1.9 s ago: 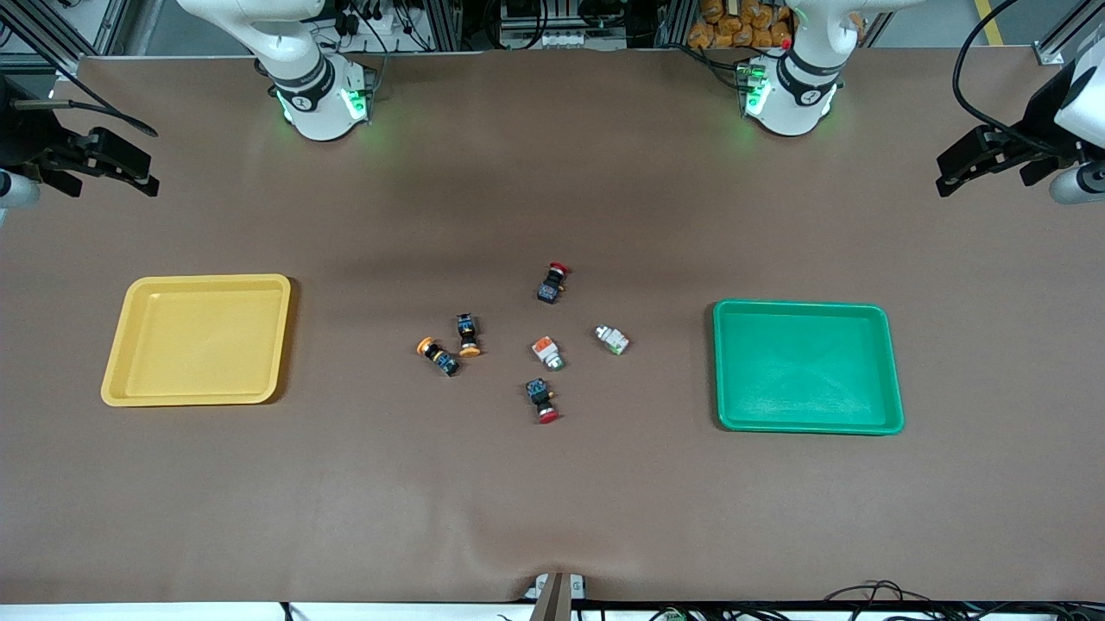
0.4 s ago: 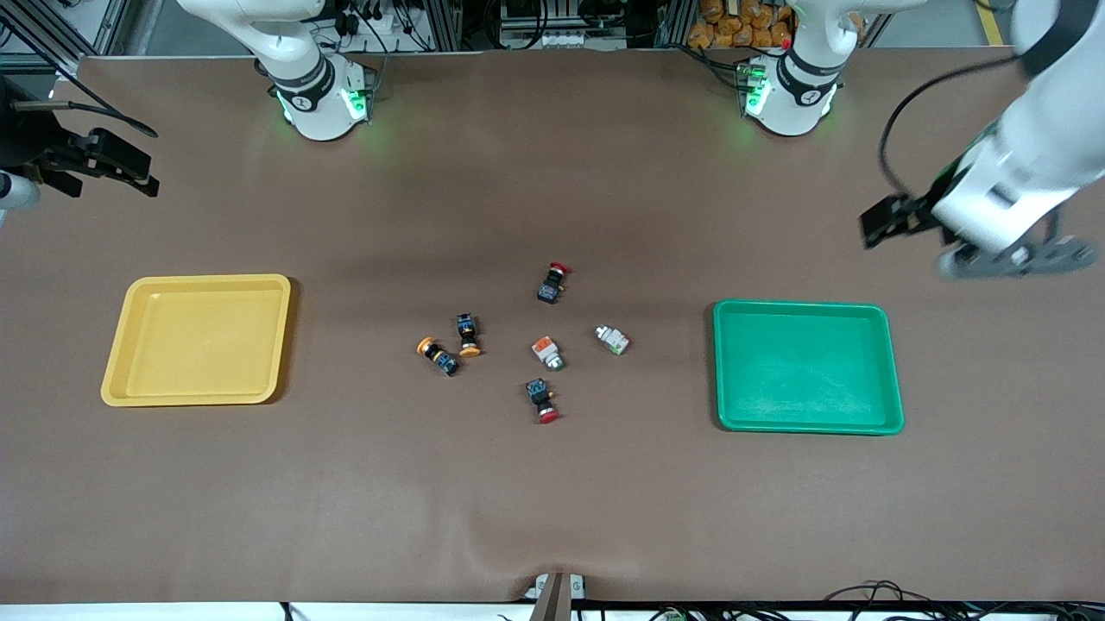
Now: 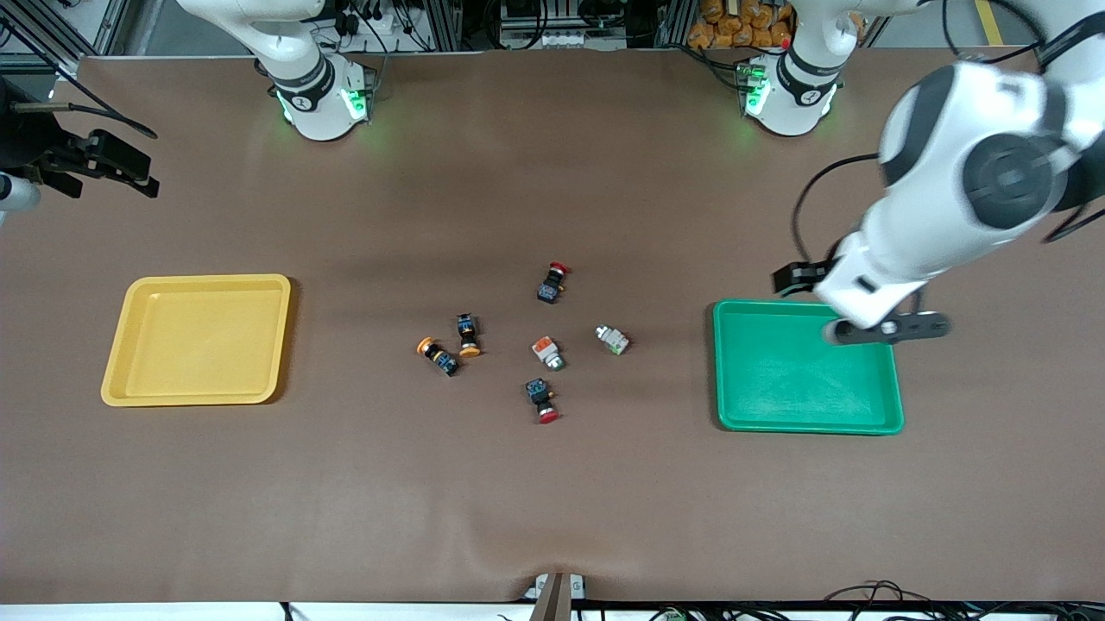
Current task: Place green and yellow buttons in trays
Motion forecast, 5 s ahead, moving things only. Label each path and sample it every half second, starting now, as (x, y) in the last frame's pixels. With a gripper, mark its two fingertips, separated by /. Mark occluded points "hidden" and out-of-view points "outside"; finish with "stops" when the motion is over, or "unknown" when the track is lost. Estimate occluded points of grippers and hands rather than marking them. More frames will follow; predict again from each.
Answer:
white and green button: (611, 340) (611, 340) (611, 340) (611, 340) hidden hidden hidden hidden hidden hidden (758, 364)
robot's left gripper: (786, 293)/(849, 288) (716, 313)/(773, 304) (660, 338)/(710, 323) (618, 346)/(661, 323) (600, 354)/(636, 325) (586, 345)/(618, 314) (588, 346)/(618, 312) (595, 352)/(620, 315) (600, 356)/(616, 325) (614, 356)/(622, 342) (695, 368)/(705, 354)
robot's right gripper: (84, 192)/(155, 191) (86, 195)/(156, 194) (101, 214)/(167, 215) (137, 235)/(198, 236) (148, 241)/(206, 242) (193, 270)/(244, 271) (258, 293)/(307, 302) (318, 320)/(368, 321) (345, 354)/(393, 338) (378, 356)/(422, 338) (391, 361)/(434, 342)

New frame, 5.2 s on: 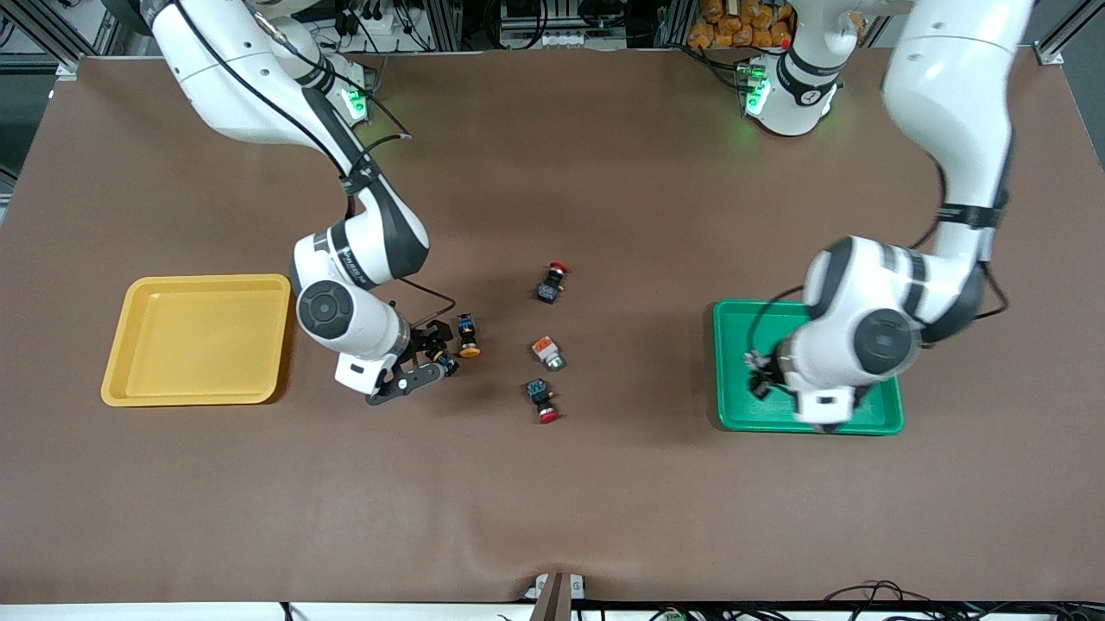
white and green button: (758, 364) (824, 366) (848, 364) (851, 366) (837, 369) stops
yellow-capped black button: (437, 355) (437, 355) hidden hidden (387, 356) (292, 343) (211, 333) (201, 332) (191, 332) stops
robot's left gripper: (756, 376)/(768, 362) (827, 378)/(839, 366) (850, 374)/(862, 363) (846, 378)/(859, 366) (835, 393)/(868, 364) (763, 402)/(794, 365) (673, 383)/(704, 343) (604, 355)/(638, 320) (555, 342)/(592, 312) (529, 344)/(565, 319) (532, 355)/(568, 328)
robot's right gripper: (398, 362)/(441, 343) (410, 363)/(444, 346) (419, 364)/(449, 349) (429, 359)/(443, 352) (388, 360)/(403, 354) (320, 347)/(336, 342) (198, 332)/(212, 326) (179, 329)/(193, 324) (175, 333)/(193, 326) (158, 337)/(195, 323) (170, 325)/(207, 314)

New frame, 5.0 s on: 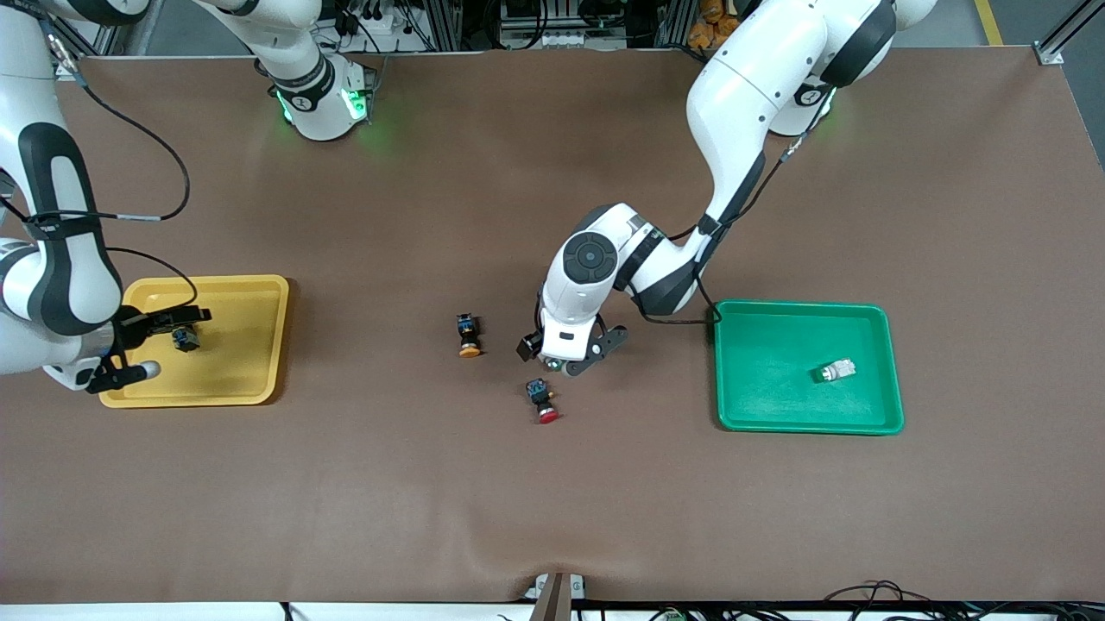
white and orange button: (547, 352) hidden hidden hidden hidden hidden (770, 397) stops
yellow-capped black button: (468, 335) (468, 335) (468, 335) (468, 335) (468, 335) (468, 335) (468, 335) (468, 335) (439, 341) (396, 350) (327, 343)
robot's left gripper: (532, 355)/(568, 329) (530, 362)/(565, 336) (533, 361)/(564, 338) (533, 357)/(560, 337) (539, 365)/(555, 353) (617, 377)/(636, 366) (751, 387)/(770, 376) (777, 395)/(795, 384) (766, 399)/(801, 379) (804, 382)/(851, 359) (841, 336)/(902, 323)
robot's right gripper: (172, 325)/(208, 314) (226, 306)/(264, 303) (270, 290)/(311, 292) (296, 283)/(337, 289) (351, 287)/(393, 299) (412, 305)/(456, 313) (431, 323)/(474, 322) (448, 320)/(489, 324) (457, 327)/(472, 329) (391, 330)/(408, 333) (324, 323)/(340, 324)

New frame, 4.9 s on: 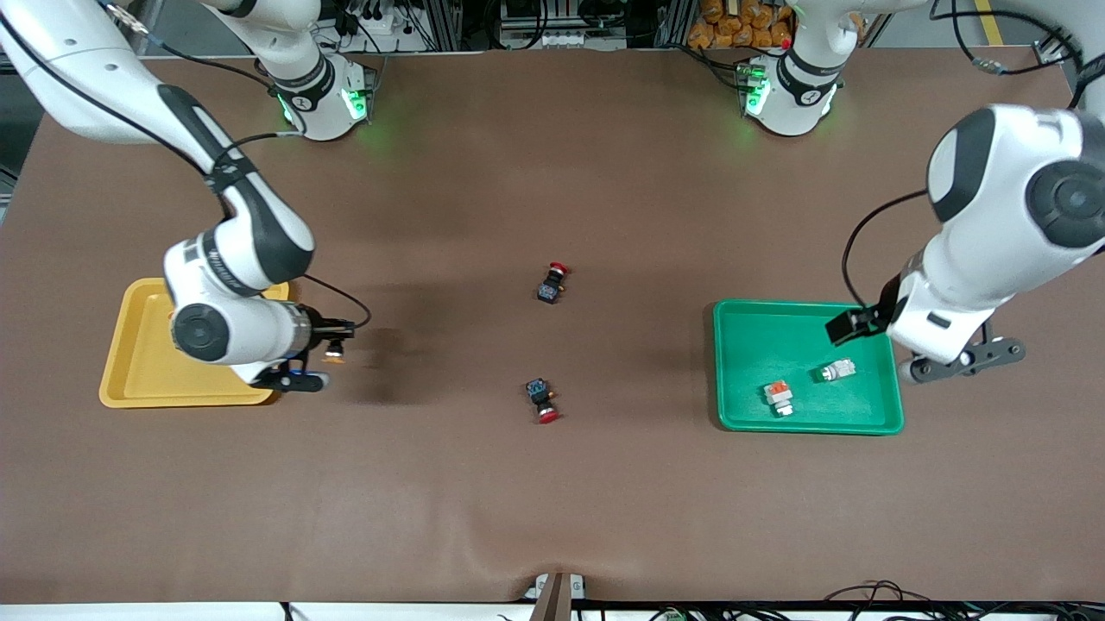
yellow-capped black button: (333, 345) (284, 332) (231, 341) stops
robot's left gripper: (838, 342)/(898, 327) (862, 297)/(930, 287) (896, 256)/(969, 246) (940, 252)/(1012, 243) (974, 240)/(1048, 232) (962, 228)/(1035, 221) (958, 206)/(1030, 201) (959, 204)/(1031, 199) (968, 193)/(1043, 188) (950, 193)/(1024, 186) (953, 191)/(1027, 183)
robot's right gripper: (330, 326)/(347, 327) (278, 310)/(295, 310) (214, 326)/(231, 324) (223, 332)/(240, 330) (206, 328)/(248, 321) (182, 342)/(233, 328) (174, 335)/(234, 313) (141, 297)/(211, 275) (78, 229)/(153, 229) (89, 210)/(159, 218) (84, 203)/(153, 212)

